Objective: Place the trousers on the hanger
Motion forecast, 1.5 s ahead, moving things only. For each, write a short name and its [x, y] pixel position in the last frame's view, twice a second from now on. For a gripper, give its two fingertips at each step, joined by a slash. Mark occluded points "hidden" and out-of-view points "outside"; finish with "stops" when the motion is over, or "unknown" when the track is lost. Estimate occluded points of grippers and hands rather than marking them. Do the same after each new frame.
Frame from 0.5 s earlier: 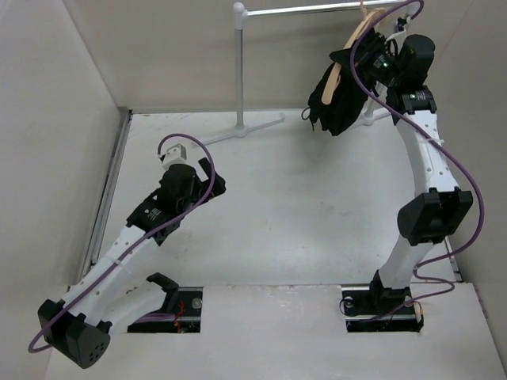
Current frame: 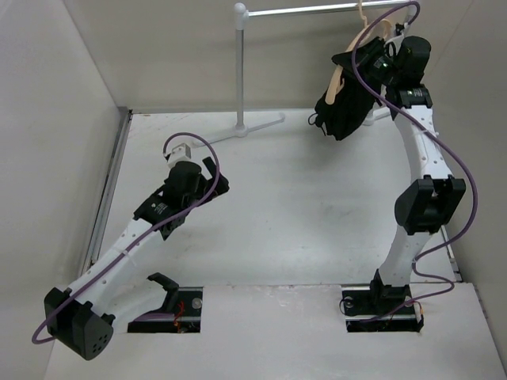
robot's right gripper: [334, 57]/[334, 58] [334, 62]/[336, 67] [343, 57]/[351, 74] [364, 111]/[374, 128]

